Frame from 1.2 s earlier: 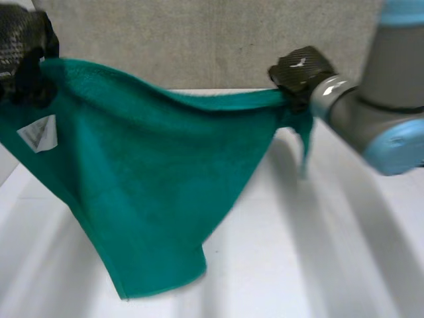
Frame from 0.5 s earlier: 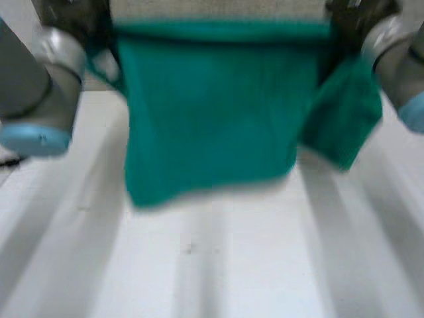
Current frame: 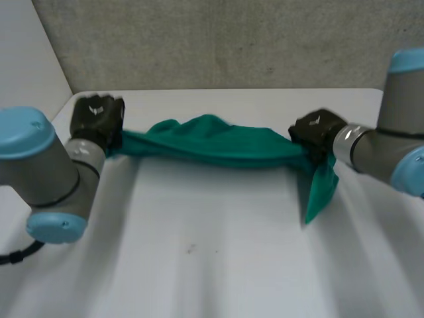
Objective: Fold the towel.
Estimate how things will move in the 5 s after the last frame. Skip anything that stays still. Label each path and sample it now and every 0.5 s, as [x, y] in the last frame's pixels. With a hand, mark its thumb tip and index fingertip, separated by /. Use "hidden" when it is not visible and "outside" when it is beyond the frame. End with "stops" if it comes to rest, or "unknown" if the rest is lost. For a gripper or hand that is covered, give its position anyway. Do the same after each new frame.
green towel: [225, 147] [230, 162] [228, 173] [221, 135] [222, 38] [223, 153] [230, 193] [234, 193] [237, 189] stops
left robot hand: [119, 142]/[121, 129] [120, 171]/[123, 159] [99, 188]/[104, 175] [72, 195]/[78, 180] outside [86, 195]/[95, 172] [109, 184]/[118, 166] [122, 167]/[132, 136] [129, 165]/[142, 117] [125, 183]/[140, 130] [124, 184]/[139, 129]
right robot hand: [311, 161]/[297, 146] [329, 185]/[323, 159] [368, 198]/[355, 184] [384, 213]/[364, 199] outside [365, 181]/[346, 162] [348, 184]/[331, 169] [344, 169]/[331, 137] [349, 171]/[337, 127] [370, 211]/[359, 188] [385, 215]/[374, 189]

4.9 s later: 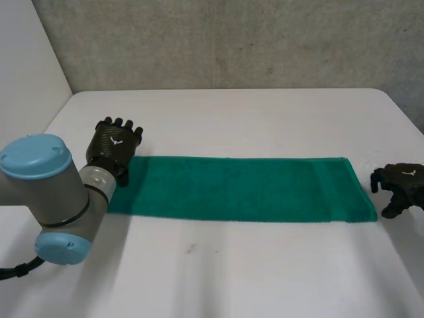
green towel: [237, 189] [253, 191] [269, 193] [285, 195] [241, 195] [222, 197] [218, 197] [202, 199] [192, 207] [190, 210] [190, 210]
left robot hand: [124, 184]/[139, 129] [125, 185]/[139, 130] [126, 187]/[139, 131] [127, 189]/[138, 131] [124, 181]/[135, 121] [143, 192]/[152, 134] [163, 212]/[172, 156] [148, 214]/[156, 152] [168, 188]/[171, 124] [163, 213]/[164, 151] [99, 107]/[95, 25]
right robot hand: [385, 215]/[374, 189] outside outside outside [235, 199]/[211, 179] [210, 228]/[188, 201] [277, 212]/[264, 184] [220, 191]/[194, 151] [226, 182]/[205, 122] [237, 169]/[221, 113] [345, 107]/[343, 33]

